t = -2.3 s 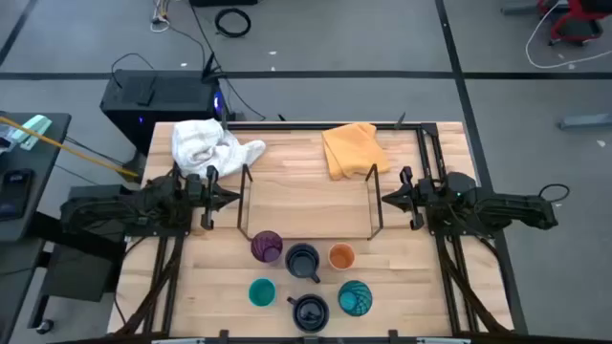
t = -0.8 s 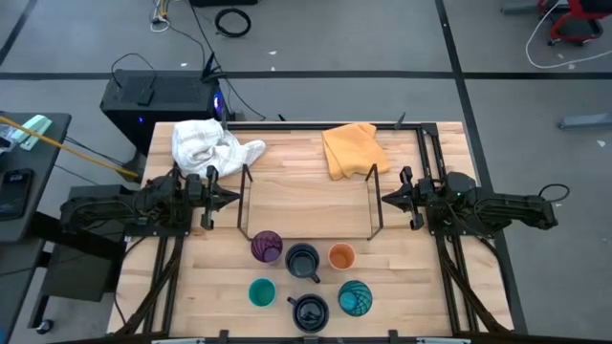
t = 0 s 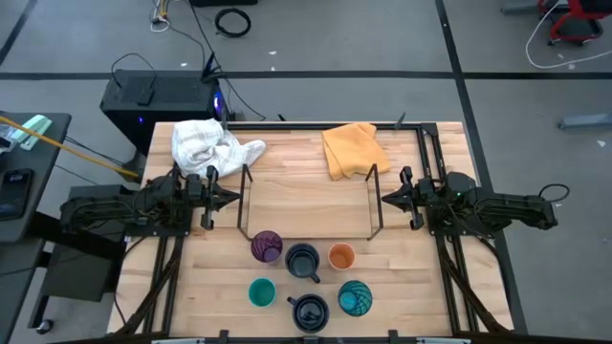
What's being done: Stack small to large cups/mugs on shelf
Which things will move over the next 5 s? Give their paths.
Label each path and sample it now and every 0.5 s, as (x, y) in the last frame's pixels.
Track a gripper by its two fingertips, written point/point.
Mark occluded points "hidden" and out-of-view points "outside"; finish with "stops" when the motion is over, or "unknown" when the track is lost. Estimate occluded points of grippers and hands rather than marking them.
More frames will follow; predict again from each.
robot's left gripper: (240, 195)/(239, 197) (240, 195)/(239, 196) (240, 195)/(239, 197) (240, 195)/(239, 197) (239, 194)/(239, 196) (236, 191)/(236, 193) (211, 176)/(210, 178) (205, 163)/(204, 165) (212, 167)/(212, 169) stops
robot's right gripper: (381, 199)/(381, 197) (381, 199)/(381, 197) (382, 198)/(381, 196) (396, 187)/(396, 185) (418, 151)/(417, 150) (388, 127)/(388, 125) (357, 138)/(356, 136) (335, 169)/(334, 167) (319, 217)/(318, 216) (341, 243)/(341, 242) (335, 253)/(335, 248)

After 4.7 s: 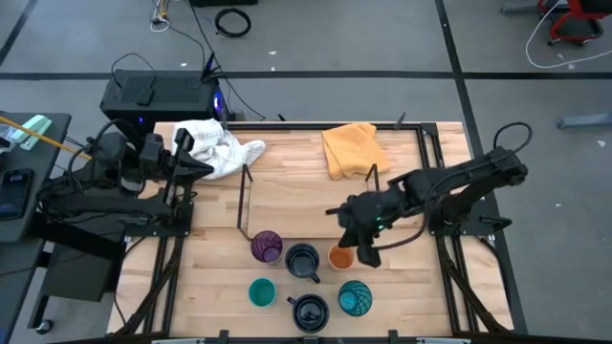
robot's right gripper: (339, 249)/(339, 247) (328, 255)/(326, 249) (296, 239)/(295, 231) (275, 236)/(274, 228) (268, 230)/(267, 222) (265, 230)/(264, 223) (265, 221)/(265, 209) (269, 231)/(269, 219) (269, 235)/(270, 222) (269, 237)/(269, 225) (268, 240)/(269, 230)

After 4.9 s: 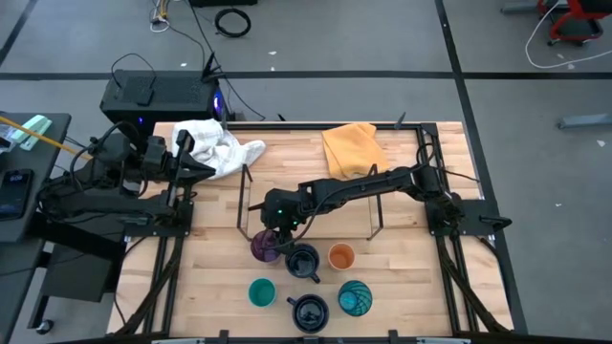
purple textured cup: (267, 247) (273, 251) (272, 252) (267, 250) (264, 220) (273, 191) (272, 175) stops
robot's right gripper: (268, 241)/(269, 230) (268, 235)/(269, 234) (268, 235)/(268, 234) (263, 231)/(263, 231) (263, 198)/(263, 198) (273, 170)/(273, 170) (271, 158)/(271, 157) (270, 154)/(270, 153) (269, 158)/(269, 157) (271, 158)/(271, 158) (272, 161)/(273, 161)

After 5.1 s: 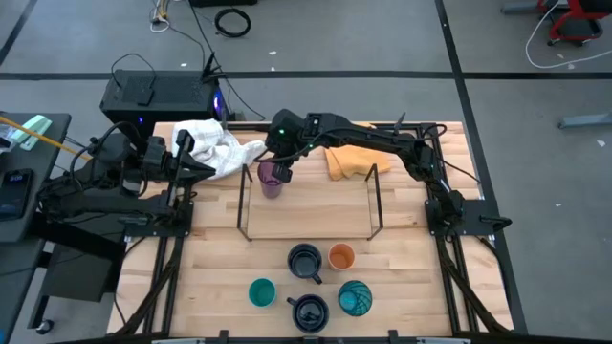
robot's left gripper: (216, 171)/(216, 173) (216, 171)/(216, 173) (216, 171)/(216, 173) (216, 171)/(216, 173) (216, 171)/(216, 173) (216, 171)/(216, 173) (216, 171)/(216, 173) (216, 170)/(216, 173) (217, 170)/(216, 173) (214, 170)/(213, 173) (191, 170)/(190, 176)
robot's right gripper: (272, 161)/(272, 160) (271, 162)/(272, 161) (272, 162)/(273, 162) (272, 166)/(273, 165) (271, 166)/(271, 165) (270, 168)/(272, 163) (268, 166)/(270, 160) (268, 166)/(270, 160) (266, 154)/(269, 147) (278, 164)/(280, 157) (305, 172)/(308, 165)

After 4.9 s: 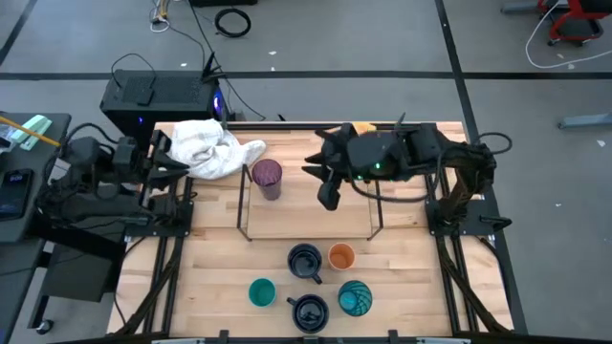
robot's left gripper: (190, 168)/(188, 173) (192, 177)/(191, 183) (178, 174)/(176, 180) stops
robot's right gripper: (303, 168)/(306, 161) (307, 196)/(311, 189) (321, 233)/(324, 227) (350, 268)/(352, 262) (367, 290)/(369, 284) (360, 287)/(362, 280) (328, 251)/(331, 245) (330, 237)/(332, 231) (340, 238)/(342, 232) (343, 245)/(344, 239) (343, 248)/(344, 242)

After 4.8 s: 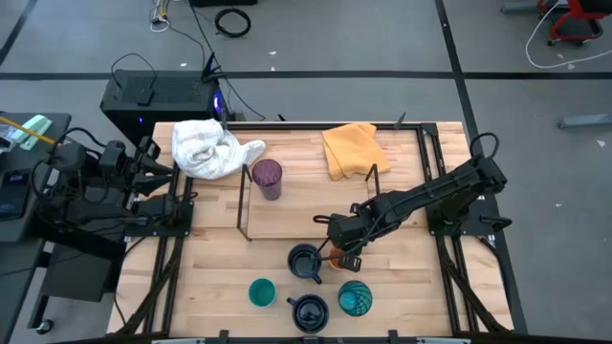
small orange cup: (341, 256) (341, 256) (341, 256) (341, 257) (339, 260) (337, 249) (329, 218) (317, 187) (311, 177) (311, 175) (316, 170)
robot's right gripper: (342, 248)/(344, 243) (342, 247)/(344, 241) (346, 250)/(350, 240) (341, 251)/(345, 242) (343, 247)/(343, 247) (345, 238)/(345, 238) (335, 206)/(335, 206) (324, 172)/(324, 172) (320, 161)/(320, 161) (314, 160)/(314, 160) (321, 160)/(321, 160)

